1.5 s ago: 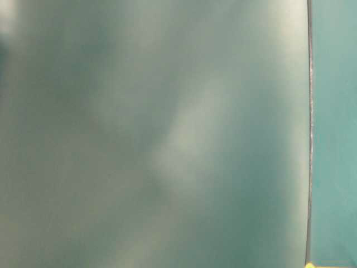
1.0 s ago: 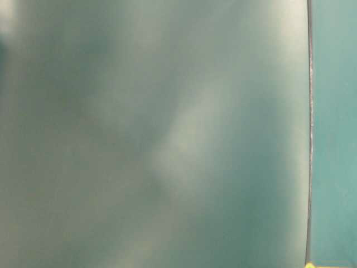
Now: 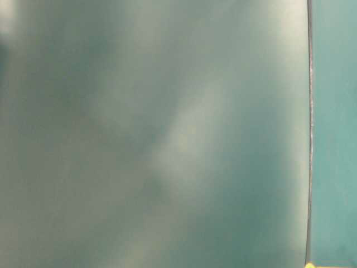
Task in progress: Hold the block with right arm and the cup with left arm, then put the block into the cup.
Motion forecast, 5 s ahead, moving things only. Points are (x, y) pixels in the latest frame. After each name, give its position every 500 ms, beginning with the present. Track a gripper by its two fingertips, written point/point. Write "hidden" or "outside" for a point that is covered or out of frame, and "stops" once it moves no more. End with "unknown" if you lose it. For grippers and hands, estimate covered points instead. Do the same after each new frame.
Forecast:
yellow plastic cup: (332, 267) (332, 267) (332, 267) (332, 267) (332, 267) (332, 260) (332, 257) (322, 241) (312, 185) (300, 141) (300, 134)
robot's left gripper: outside outside outside outside outside outside/(344, 260) (327, 256)/(341, 242) (316, 234)/(329, 226) (303, 173)/(320, 167) (289, 127)/(306, 116) (292, 125)/(309, 115)

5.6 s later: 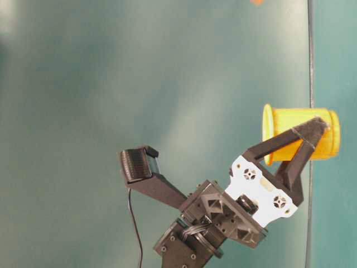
yellow plastic cup: (301, 134) (301, 134) (306, 138) (307, 142) (308, 143) (310, 141) (310, 141) (297, 134) (291, 135) (288, 137) (288, 137)
orange block: (256, 0) (213, 99) (206, 145) (206, 146) (207, 146) hidden hidden hidden hidden hidden hidden
robot's left gripper: (292, 125)/(309, 115) (292, 125)/(309, 115) (296, 129)/(315, 120) (299, 133)/(317, 124) (298, 135)/(317, 125) (299, 135)/(318, 126) (299, 135)/(317, 126) (287, 127)/(303, 117) (283, 129)/(298, 119) (278, 129)/(293, 120) (278, 130)/(293, 121)
robot's right gripper: outside (175, 107)/(182, 89) (167, 155)/(173, 133) (166, 155)/(173, 133) (167, 155)/(174, 133) (166, 159)/(175, 130) stops

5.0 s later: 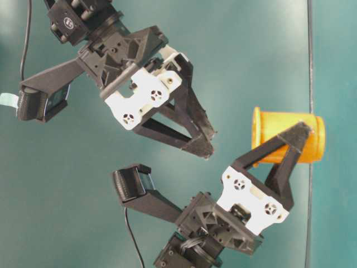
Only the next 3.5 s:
robot's right gripper: (165, 160)/(175, 130) (168, 157)/(177, 126) (173, 152)/(181, 121) (172, 152)/(180, 121) (169, 154)/(177, 123) stops

